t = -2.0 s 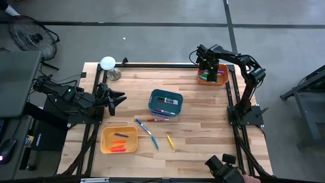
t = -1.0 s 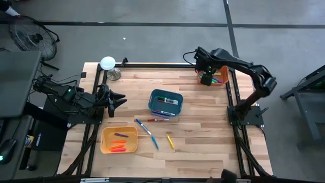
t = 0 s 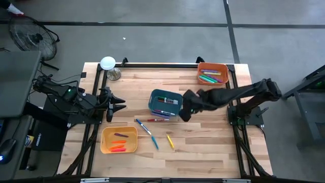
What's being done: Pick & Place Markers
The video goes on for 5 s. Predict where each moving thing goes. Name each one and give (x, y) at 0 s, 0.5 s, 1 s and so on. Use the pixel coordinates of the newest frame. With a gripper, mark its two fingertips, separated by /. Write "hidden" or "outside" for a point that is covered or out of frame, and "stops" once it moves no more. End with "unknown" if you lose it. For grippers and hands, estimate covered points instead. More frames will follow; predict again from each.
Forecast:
teal plastic bin: (166, 102) (166, 102) (166, 102) (166, 102) (165, 101) (164, 99) (163, 97) (163, 97) (163, 97) (162, 96) (161, 93)
robot's right gripper: (184, 106)/(186, 103) (180, 119)/(182, 117) (183, 126)/(185, 125) (180, 129)/(180, 129) (175, 126)/(175, 126) (174, 116)/(174, 116) (174, 110)/(174, 110) (171, 120)/(171, 120) (167, 119)/(168, 113) (161, 120)/(163, 114) (163, 119)/(165, 114)

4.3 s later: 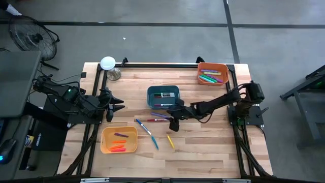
lavender marker: (160, 115) (160, 115) (160, 115) (159, 116) (164, 107) (183, 86) hidden (209, 73) (208, 75) stops
teal plastic bin: (163, 97) (161, 94) stops
red-capped white marker: (158, 120) (159, 121) (159, 122) (158, 124) (157, 128) stops
robot's left gripper: (124, 102)/(125, 106) (124, 103)/(125, 107) (124, 103)/(125, 107) (124, 103)/(125, 107) (124, 103)/(125, 107) (124, 103)/(125, 107) (124, 103)/(125, 107) (125, 101)/(125, 105) (125, 96)/(126, 100) stops
robot's right gripper: (165, 118)/(166, 113) (160, 119)/(162, 113) (165, 120)/(166, 117) (165, 121)/(165, 119) (165, 114)/(165, 112) (189, 92)/(191, 90) (213, 83)/(214, 81) (218, 79)/(220, 78) (216, 78)/(217, 76) (213, 76)/(214, 74) (212, 77)/(215, 72)

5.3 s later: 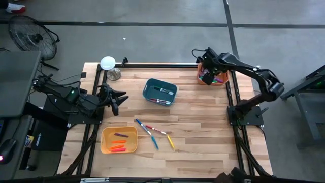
red-capped white marker: (156, 130) (156, 130) (156, 130) (156, 130) (156, 130) (156, 130) (156, 130) (156, 130) (156, 129) (157, 120) (158, 105)
robot's left gripper: (127, 93)/(129, 96) (134, 99)/(136, 102) (141, 112)/(142, 116) (149, 120)/(148, 124) (155, 123)/(154, 127) (158, 128)/(156, 131) (159, 129)/(158, 132) (160, 128)/(159, 131) (157, 131)/(157, 131) (162, 123)/(162, 123) (163, 108)/(163, 108)
robot's right gripper: (209, 76)/(213, 71) (201, 81)/(204, 76) (201, 95)/(205, 90) (203, 113)/(207, 110) (202, 122)/(206, 118) (204, 125)/(207, 120) stops

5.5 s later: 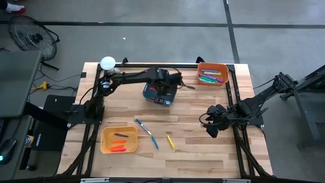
red-capped white marker: (160, 90) (157, 92) (157, 94) (158, 98) stops
robot's left gripper: (163, 92)/(163, 92) (160, 92)/(160, 92) (160, 93)/(160, 94) (160, 94)/(159, 96) (161, 92)/(161, 94) (160, 99)/(160, 101) (150, 107)/(151, 109) (141, 110)/(141, 113) (132, 107)/(132, 110) (127, 105)/(128, 107) (127, 105)/(127, 107)
robot's right gripper: (203, 126)/(205, 120) (202, 125)/(205, 119) (202, 125)/(205, 119) (202, 125)/(205, 120) (202, 125)/(205, 119) (197, 125)/(199, 120) (185, 126)/(186, 119) (176, 125)/(180, 119) (172, 136)/(177, 131) (169, 143)/(174, 139) (170, 144)/(174, 140)

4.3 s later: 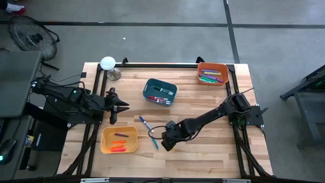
robot's left gripper: (129, 105)/(129, 108) (127, 105)/(127, 107) (126, 105)/(127, 107) (126, 105)/(127, 108) (126, 105)/(126, 108) (126, 105)/(126, 108) (126, 105)/(126, 108) (126, 105)/(126, 108) (133, 106)/(133, 108) (142, 101)/(142, 104) (150, 101)/(150, 103)
robot's right gripper: (170, 141)/(175, 137) (168, 144)/(173, 140) (173, 142)/(176, 138) (174, 140)/(176, 136) (173, 143)/(173, 138) (173, 142)/(173, 141) (173, 142)/(173, 141) (168, 132)/(169, 131) (157, 120)/(157, 119) (154, 103)/(154, 102) (155, 104)/(155, 102)

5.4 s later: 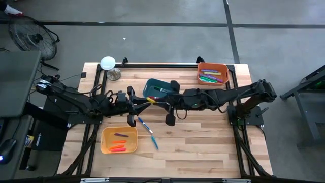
yellow marker: (153, 102) (149, 104) (148, 102) (147, 101) (143, 101) (137, 101) hidden hidden hidden hidden hidden
robot's left gripper: (151, 101)/(151, 104) (151, 101)/(151, 104) (151, 101)/(151, 104) (150, 100)/(151, 100) (150, 99)/(150, 99) (143, 96)/(144, 96) (129, 116)/(129, 117) (121, 133)/(122, 133) (117, 139)/(117, 140) (117, 138)/(118, 143) (123, 131)/(123, 136)
robot's right gripper: (154, 102)/(154, 101) (150, 106)/(150, 105) (148, 103)/(149, 101) (148, 102)/(148, 101) (148, 105)/(149, 99) (162, 98)/(165, 90) (173, 98)/(176, 90) (173, 99)/(176, 91) (173, 100)/(175, 92) (171, 103)/(173, 96) (167, 107)/(169, 100)

